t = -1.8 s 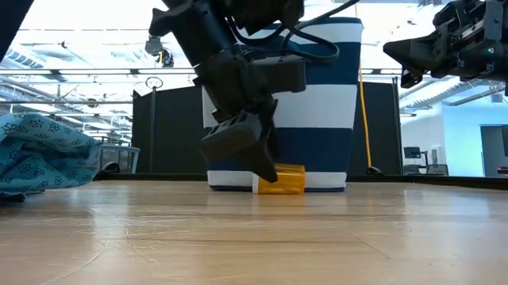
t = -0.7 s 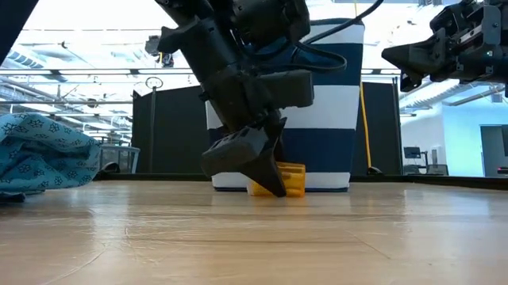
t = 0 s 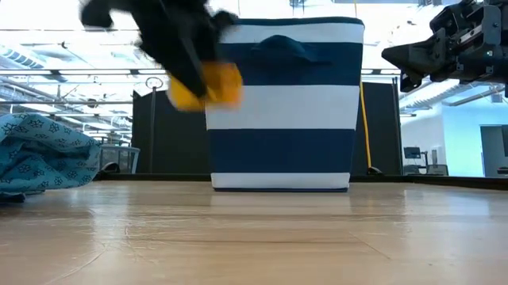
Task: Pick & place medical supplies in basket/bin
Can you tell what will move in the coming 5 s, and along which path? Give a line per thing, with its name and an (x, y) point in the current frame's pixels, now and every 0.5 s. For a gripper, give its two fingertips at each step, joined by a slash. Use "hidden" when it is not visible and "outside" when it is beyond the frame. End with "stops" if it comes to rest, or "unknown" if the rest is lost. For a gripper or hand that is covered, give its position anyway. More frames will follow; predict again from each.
orange pill bottle with white cap: (205, 86) (173, 69) (141, 52) (138, 29) (178, 0) hidden hidden hidden hidden hidden hidden
robot's left gripper: (223, 91)/(208, 96) outside (130, 21)/(124, 11) (136, 46)/(133, 36) outside (283, 49)/(287, 43) (300, 110)/(305, 110) (305, 145)/(310, 143) (295, 147)/(301, 142) (307, 178)/(316, 172) (308, 172)/(317, 166)
robot's right gripper: (383, 56)/(383, 56) (383, 57)/(383, 57) (383, 57)/(383, 57) (383, 57)/(383, 57) (382, 50)/(382, 50) (382, 61)/(382, 61) (382, 66)/(382, 66) (381, 63)/(381, 63) (382, 49)/(382, 49) stops

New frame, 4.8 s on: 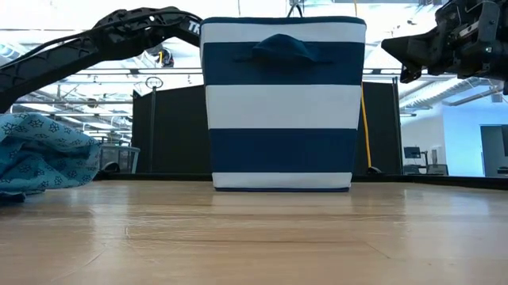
robot's left gripper: (306, 177)/(314, 172) (306, 138)/(317, 133) (258, 18)/(257, 11) (199, 13)/(199, 12) (144, 36)/(143, 36) (140, 64)/(140, 63) (139, 77)/(139, 77) (139, 92)/(139, 92) stops
robot's right gripper: (382, 47)/(382, 47) (382, 51)/(382, 51) (382, 54)/(382, 54) (382, 51)/(382, 51) (384, 38)/(384, 38) (383, 41)/(383, 41) (382, 41)/(382, 41) (380, 72)/(380, 72) (382, 84)/(382, 84) stops

